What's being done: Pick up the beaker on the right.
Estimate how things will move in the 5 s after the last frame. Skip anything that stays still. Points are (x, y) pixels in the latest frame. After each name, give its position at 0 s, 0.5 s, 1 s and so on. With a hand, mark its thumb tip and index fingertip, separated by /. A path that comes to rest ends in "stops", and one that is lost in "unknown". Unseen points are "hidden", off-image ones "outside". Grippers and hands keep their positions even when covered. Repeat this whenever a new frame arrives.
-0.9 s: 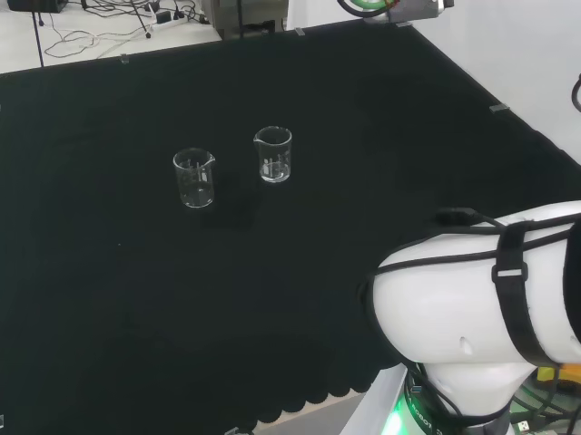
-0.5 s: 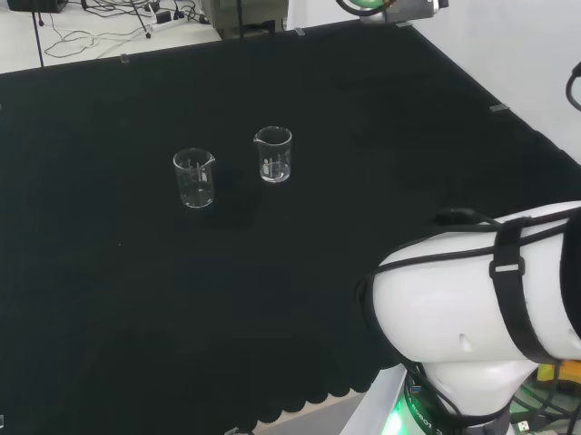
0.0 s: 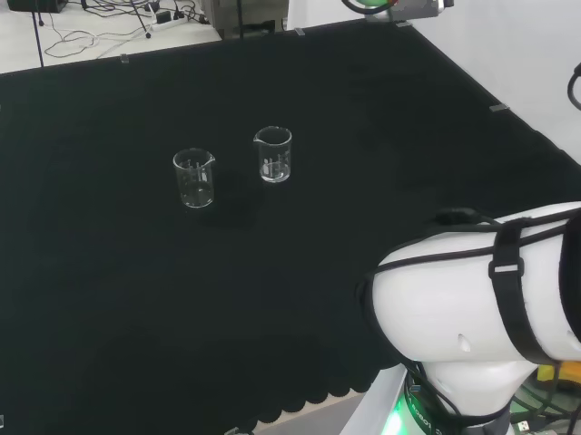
white and black robot hand: outside outside outside (296, 51)/(310, 14) (296, 71)/(309, 36) (297, 97)/(307, 62) (288, 115)/(294, 82) (287, 132)/(288, 100) (285, 143)/(282, 108) (282, 151)/(277, 114) (280, 155)/(276, 116)

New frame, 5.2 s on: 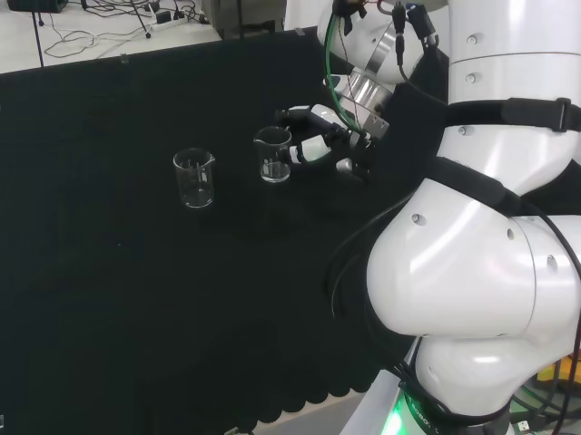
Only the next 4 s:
white and black robot hand: (279, 156)/(276, 116) (276, 156)/(274, 117) (275, 159)/(273, 119) (273, 160)/(272, 120) (270, 160)/(269, 120) (266, 160)/(266, 120) (263, 161)/(263, 126) (262, 163)/(262, 132) (261, 158)/(262, 130)

